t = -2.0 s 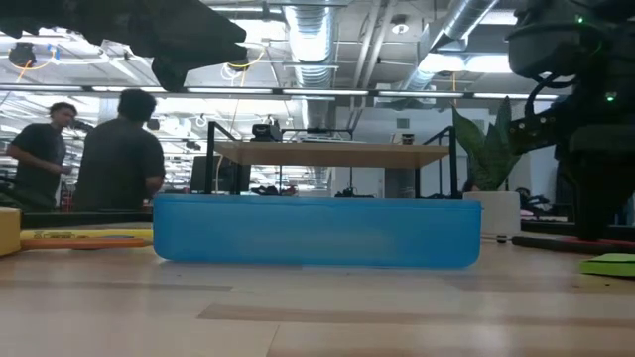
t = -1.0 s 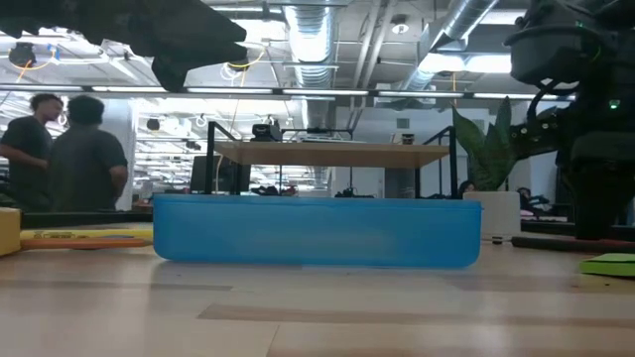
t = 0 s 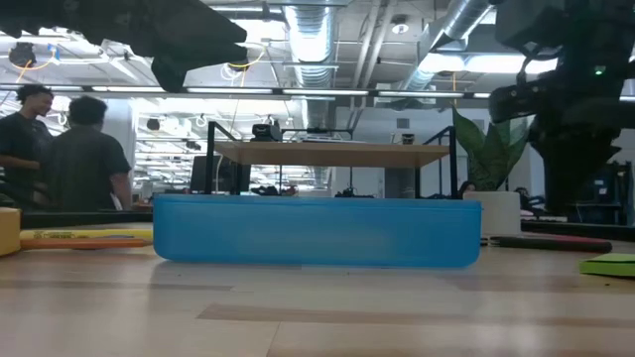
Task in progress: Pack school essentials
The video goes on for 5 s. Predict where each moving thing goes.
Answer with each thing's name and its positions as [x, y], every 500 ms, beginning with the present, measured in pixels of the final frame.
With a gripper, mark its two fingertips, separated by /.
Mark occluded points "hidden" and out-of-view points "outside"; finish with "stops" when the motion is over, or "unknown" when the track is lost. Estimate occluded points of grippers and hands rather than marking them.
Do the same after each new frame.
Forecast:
red and black scissors: [538, 241] [538, 241] [540, 242] [538, 240] [511, 207] [485, 174] [458, 141] [383, 162] hidden hidden hidden
robot's left gripper: [246, 52]/[246, 39] [246, 52]/[246, 39] [246, 52]/[245, 39] [246, 52]/[246, 39] [246, 51]/[246, 38] [246, 52]/[246, 39] [248, 43]/[249, 29] [245, 25]/[246, 10] [244, 28]/[245, 13] [244, 32]/[244, 17] [244, 27]/[245, 11]
robot's right gripper: [558, 207]/[555, 206] [580, 240]/[554, 226] [581, 256]/[563, 247] [585, 249]/[582, 247] [593, 228]/[593, 228] [579, 214]/[579, 214] [500, 151]/[500, 151] [426, 160]/[425, 160] [405, 194]/[401, 195] [429, 142]/[418, 149] [606, 157]/[591, 163]

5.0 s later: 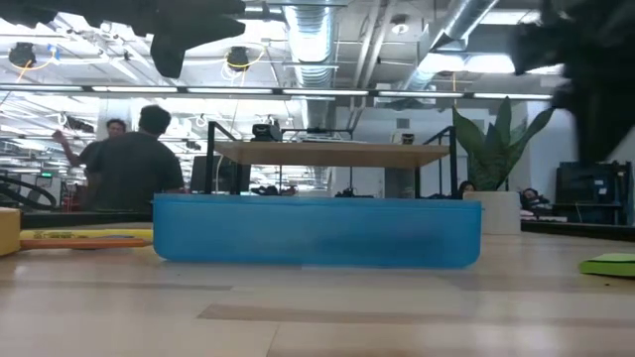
mint green pencil: hidden hidden hidden hidden [620, 249] [599, 248] [578, 247] [564, 246] [561, 246] [557, 246] [553, 247]
robot's right gripper: [606, 157]/[591, 163] outside outside outside outside outside [591, 213]/[591, 213] [490, 205]/[491, 207] [492, 250]/[493, 247] [491, 249]/[491, 249] [486, 229]/[486, 229]

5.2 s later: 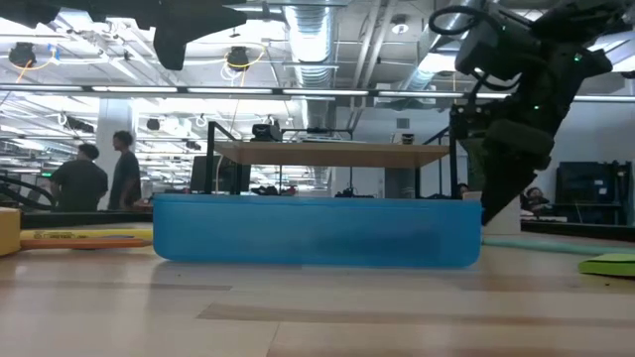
mint green pencil: [551, 247] [546, 249] [543, 250] [543, 250] [547, 248] [554, 246] [559, 248] stops
robot's right gripper: [480, 219]/[480, 219] [465, 236]/[465, 236] [441, 215]/[442, 217] [443, 253]/[442, 250] [460, 260]/[459, 259] [468, 249]/[468, 249] [475, 228]/[475, 228] [527, 232]/[518, 230] [535, 224]/[519, 222] [486, 225]/[475, 225] [503, 265]/[491, 260]

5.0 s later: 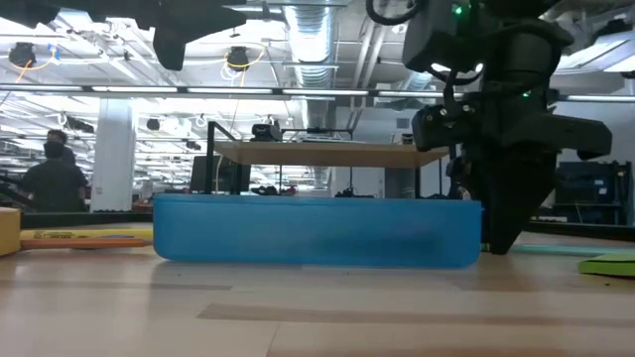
mint green pencil: [564, 250] [564, 250] [560, 249] [558, 247] [563, 248] [563, 248] [563, 248] [562, 245] [562, 233] [547, 213] [509, 171]
robot's left gripper: [246, 17]/[247, 2] [246, 17]/[247, 2] [246, 17]/[247, 2] [246, 18]/[246, 2] [246, 20]/[246, 5] [277, 14]/outside [385, 56]/[390, 43] [443, 120]/[452, 113] [441, 131]/[449, 125] [438, 131]/[446, 125] [397, 21]/[404, 10]
robot's right gripper: [503, 265]/[491, 260] [489, 262]/[487, 261] [476, 247]/[476, 247] [482, 234]/[482, 234] [564, 184]/[562, 184] outside outside outside outside outside outside

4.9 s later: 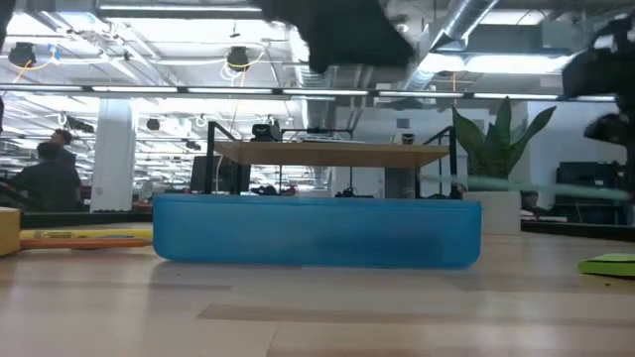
mint green pencil: [526, 187] [426, 145] [351, 157] hidden hidden hidden hidden hidden hidden hidden hidden
yellow pencil: [87, 235] [87, 235] [87, 235] [87, 235] [87, 235] [87, 235] [83, 233] [75, 230] [68, 228] [55, 229] [29, 232]
robot's left gripper: [405, 66]/[413, 58] outside outside outside [199, 122]/[200, 116] [170, 179]/[170, 176] [147, 235]/[141, 241] [145, 246]/[142, 249] [143, 236]/[143, 236] [161, 200]/[161, 200] [165, 156]/[165, 156]
robot's right gripper: outside [537, 155]/[537, 155] [443, 185]/[441, 185] [468, 138]/[456, 145] [514, 119]/[500, 127] [511, 125]/[498, 134] [508, 123]/[496, 132] [509, 124]/[496, 132] [508, 123]/[495, 132] [498, 126]/[487, 134] [497, 126]/[486, 134]

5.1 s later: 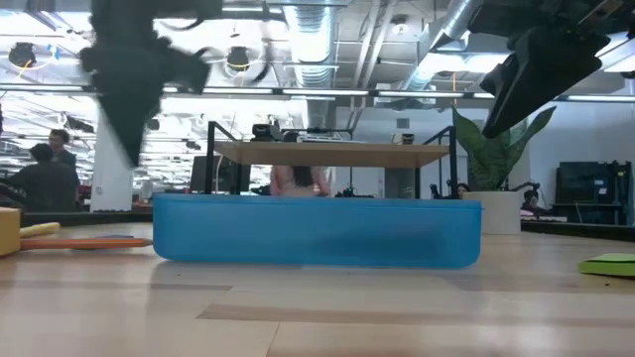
yellow pencil: [24, 232] [24, 232] [24, 231] [33, 230] [48, 227] [104, 192] hidden hidden hidden hidden hidden
robot's left gripper: [138, 166]/[138, 166] [55, 209]/[55, 209] [33, 221]/[46, 224] [21, 236]/[34, 242] [29, 239]/[30, 240] [115, 199]/[115, 199] [213, 134]/[213, 134] [285, 167]/[285, 167] [251, 174]/[245, 170] [184, 152]/[175, 151] [123, 184]/[117, 181]
robot's right gripper: [498, 126]/[487, 133] [494, 123]/[483, 131] [485, 123]/[476, 131] [485, 123]/[476, 131] [485, 123]/[476, 131] [482, 124]/[473, 131] [474, 127]/[467, 133] [472, 138]/[467, 143] [475, 140]/[469, 144] [487, 134]/[479, 139] [479, 132]/[472, 137]

